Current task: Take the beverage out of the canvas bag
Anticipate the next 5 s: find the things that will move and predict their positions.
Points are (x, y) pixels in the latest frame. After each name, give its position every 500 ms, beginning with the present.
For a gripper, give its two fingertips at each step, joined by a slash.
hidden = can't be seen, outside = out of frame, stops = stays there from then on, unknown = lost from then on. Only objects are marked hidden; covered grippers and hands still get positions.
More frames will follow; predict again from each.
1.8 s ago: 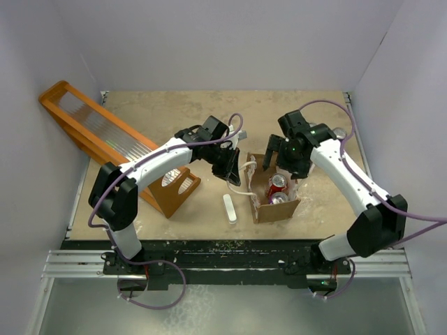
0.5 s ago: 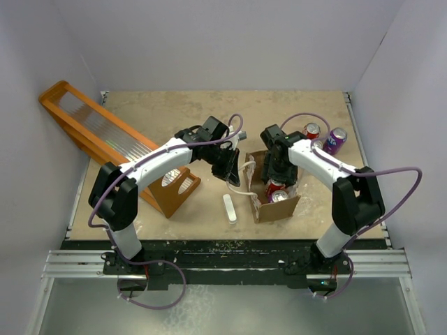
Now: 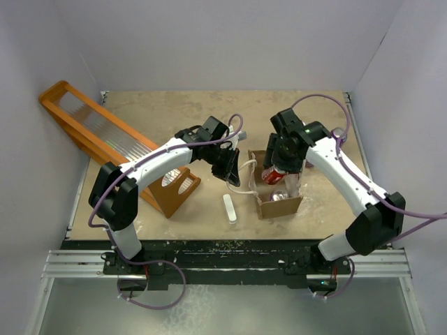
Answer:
brown canvas bag: (275, 185) (280, 172) (276, 174) stops
red cola can: (275, 174) (271, 163) (263, 171) (262, 162) (300, 145) (318, 162) (329, 174) (333, 167) (337, 161) stops
purple soda can: (278, 198) (279, 184) (272, 182) (274, 176) stops
robot's left gripper: (239, 185)/(240, 185) (239, 185)/(240, 185) (245, 175)/(246, 176) (244, 178)/(244, 178) (243, 180)/(244, 180) (242, 179)/(243, 179) (242, 176)/(243, 176) (241, 177)/(242, 177) (242, 175)/(242, 175) (241, 183)/(241, 183) (243, 184)/(244, 184)
robot's right gripper: (268, 167)/(285, 172) (266, 153)/(282, 157) (254, 165)/(269, 170) (252, 162)/(267, 166) (292, 135)/(311, 140) (323, 157)/(342, 165) (328, 168)/(341, 179) (334, 159)/(346, 170) (332, 153)/(346, 167) (333, 149)/(351, 165) (307, 176)/(323, 194)

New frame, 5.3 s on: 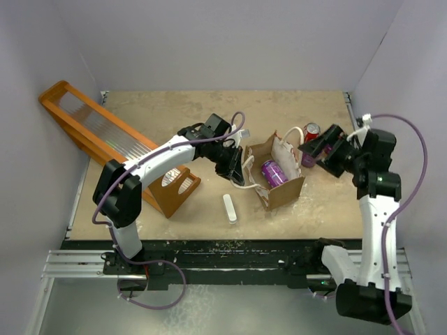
purple soda can: (274, 174) (274, 174) (274, 175) (274, 175) (271, 175) (269, 177) (264, 174) (262, 168) (263, 157) (263, 145) (262, 145)
robot's left gripper: (243, 184)/(244, 184) (242, 186)/(243, 186) (241, 186)/(241, 186) (238, 187)/(239, 187) (235, 183)/(236, 183) (234, 180)/(234, 181) (232, 177)/(236, 178) (228, 168)/(242, 172) (231, 159)/(246, 165) (244, 145)/(260, 152) (255, 154)/(266, 161)
robot's right gripper: (299, 147)/(315, 160) (250, 147)/(273, 147) (255, 166)/(277, 155) (260, 172)/(275, 162) (261, 178)/(277, 169) (260, 175)/(274, 171) (254, 164)/(270, 166) (256, 155)/(271, 161) (258, 143)/(274, 150) (260, 133)/(273, 143) (260, 135)/(271, 147)

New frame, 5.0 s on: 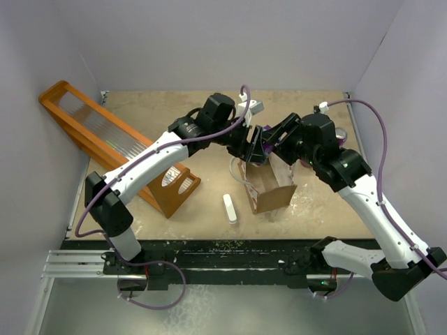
purple soda can: (262, 145) (260, 159) (253, 158) (249, 141) (255, 126) (256, 127) (253, 129) (279, 137) (321, 155) (319, 180) (317, 179)
robot's left gripper: (254, 154)/(266, 161) (245, 158)/(255, 166) (246, 160)/(256, 163) (242, 148)/(251, 140) (248, 133)/(252, 120) (249, 134)/(251, 121) (247, 137)/(249, 123) (241, 145)/(246, 132) (237, 151)/(244, 139) (236, 150)/(244, 139) (231, 136)/(241, 129)
robot's right gripper: (260, 135)/(271, 147) (255, 141)/(276, 148) (265, 142)/(283, 143) (262, 144)/(274, 153) (263, 122)/(265, 137) (263, 116)/(260, 130) (253, 122)/(252, 132) (269, 123)/(275, 134) (327, 155)/(345, 167) (315, 168)/(331, 178) (315, 173)/(328, 184)

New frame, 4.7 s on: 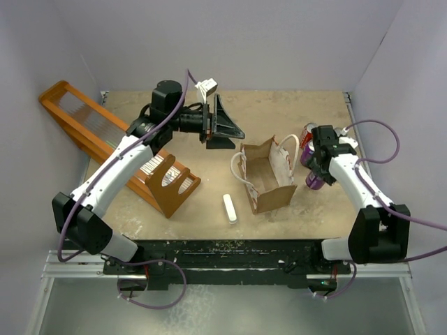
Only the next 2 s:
robot's left gripper: (236, 145)/(244, 135) (221, 121)/(236, 119) (172, 106)/(200, 106) (151, 101)/(181, 100) (125, 94)/(159, 93)
robot's right gripper: (314, 170)/(328, 180) (314, 174)/(328, 185) (312, 168)/(331, 184) (320, 133)/(346, 145) (341, 93)/(375, 99)

